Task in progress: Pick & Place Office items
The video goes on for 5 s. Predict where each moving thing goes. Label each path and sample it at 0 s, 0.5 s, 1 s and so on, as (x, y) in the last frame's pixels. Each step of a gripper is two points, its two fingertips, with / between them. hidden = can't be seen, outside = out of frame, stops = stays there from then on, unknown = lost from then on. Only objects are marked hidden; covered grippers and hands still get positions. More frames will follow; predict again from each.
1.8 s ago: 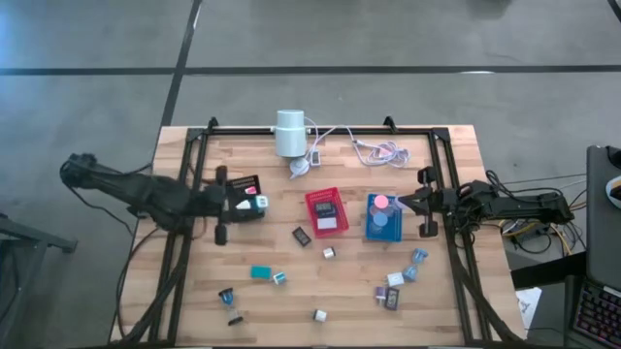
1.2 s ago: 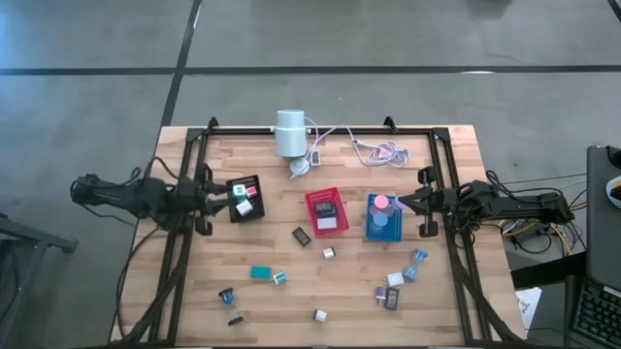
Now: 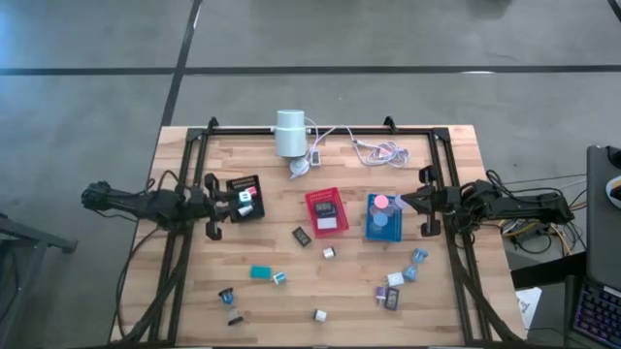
teal and white stamp: (245, 198) (244, 191) (234, 170) hidden hidden hidden hidden (244, 197) stops
robot's left gripper: (242, 197)/(243, 204) (241, 190)/(242, 196) (231, 168)/(235, 173) (249, 187)/(252, 193) (243, 194)/(246, 199) (244, 195)/(247, 202) (245, 187)/(251, 202) (264, 195)/(265, 207) (248, 197)/(248, 198) (246, 194)/(246, 194) (248, 193)/(248, 193)

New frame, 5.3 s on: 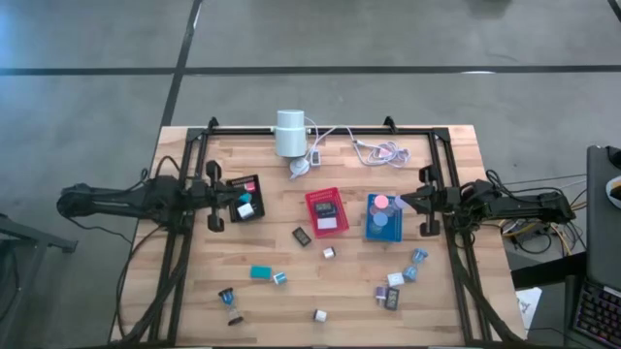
robot's left gripper: (247, 191)/(247, 191) (252, 198)/(252, 198) (253, 209)/(253, 209) (254, 203)/(254, 203) (253, 209)/(253, 209) (251, 208)/(251, 208) (249, 208)/(249, 208) (245, 245)/(245, 245) (242, 288)/(237, 301) (233, 289)/(219, 305) (236, 289)/(222, 302)
robot's right gripper: (401, 197)/(401, 197) (401, 197)/(401, 197) (401, 197)/(401, 197) (401, 197)/(401, 197) (401, 197)/(401, 197) (401, 197)/(401, 197) (401, 197)/(401, 197) (398, 199)/(398, 199) (390, 202)/(390, 202) stops

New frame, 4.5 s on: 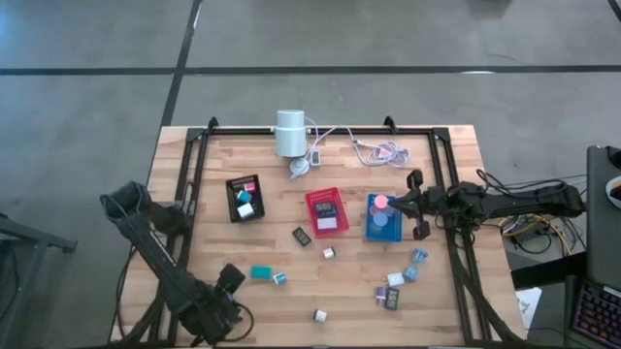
hourglass with black caps: hidden hidden hidden hidden (240, 286) (240, 252) (240, 219) (241, 192) (246, 190) (250, 188) (276, 198)
robot's left gripper: (233, 289)/(219, 305) (236, 289)/(222, 302) (240, 294)/(225, 306) (229, 297)/(222, 305) (241, 277)/(235, 288) (233, 203)/(234, 215) (248, 195)/(249, 206) (247, 193)/(249, 202) (248, 194)/(251, 203) (248, 186)/(251, 195) (278, 190)/(280, 201)

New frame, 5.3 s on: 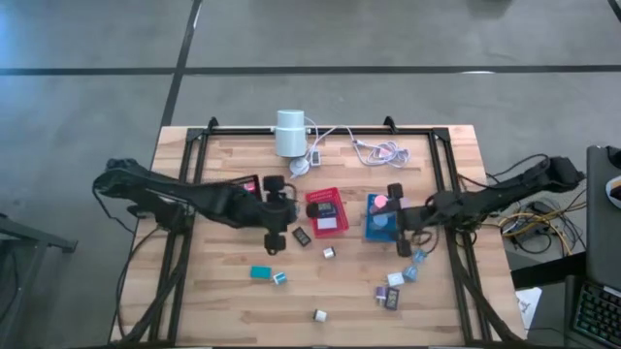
hourglass with black caps: (300, 209) (316, 222) (318, 226) (320, 225) (321, 224) (321, 224) (320, 225) (319, 225) (318, 224) (320, 222) (324, 218)
robot's left gripper: (297, 203)/(297, 214) (310, 213)/(308, 224) (312, 216)/(311, 226) (314, 215)/(312, 226) (315, 215)/(314, 226) (313, 215)/(311, 226) (313, 215)/(311, 226) (313, 216)/(312, 226) (309, 210)/(307, 232) (269, 203)/(269, 214) (249, 201)/(249, 201)
robot's right gripper: (367, 230)/(365, 218) (336, 246)/(334, 227) (332, 242)/(331, 222) (332, 242)/(331, 217) (332, 241)/(331, 217) (323, 235)/(324, 211) (325, 238)/(324, 218) stops

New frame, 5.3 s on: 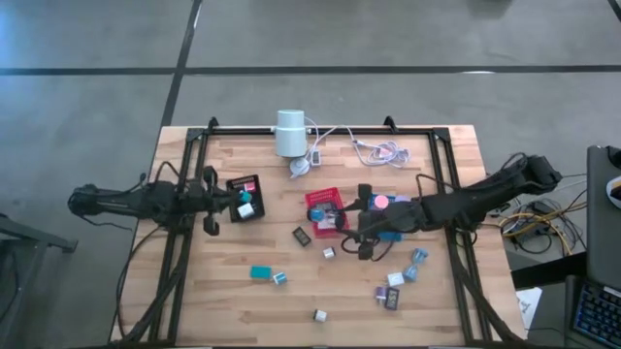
hourglass with black caps: (326, 216) (370, 216) hidden (385, 229) (390, 222) hidden hidden (391, 217) stops
robot's right gripper: (333, 228)/(333, 213) (375, 224)/(375, 208) (401, 232)/(403, 217) (397, 238)/(399, 225) (393, 237)/(394, 225) (393, 231)/(393, 227) (391, 230)/(391, 228) (384, 218)/(383, 216) (397, 205)/(397, 204) (409, 206)/(409, 204) (407, 206)/(407, 204)

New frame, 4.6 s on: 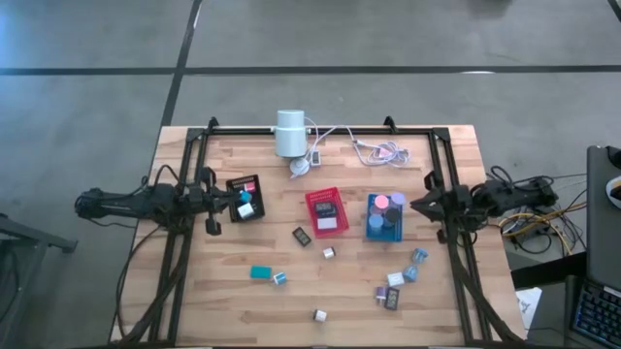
robot's right gripper: (410, 206)/(410, 205) (406, 206)/(406, 205) (401, 207)/(401, 205) (401, 205)/(401, 203) (400, 204)/(400, 202) (391, 198)/(391, 196) (357, 179)/(358, 178) (328, 156)/(328, 154) (320, 167)/(320, 159) (317, 164)/(318, 147) (314, 165)/(315, 147)

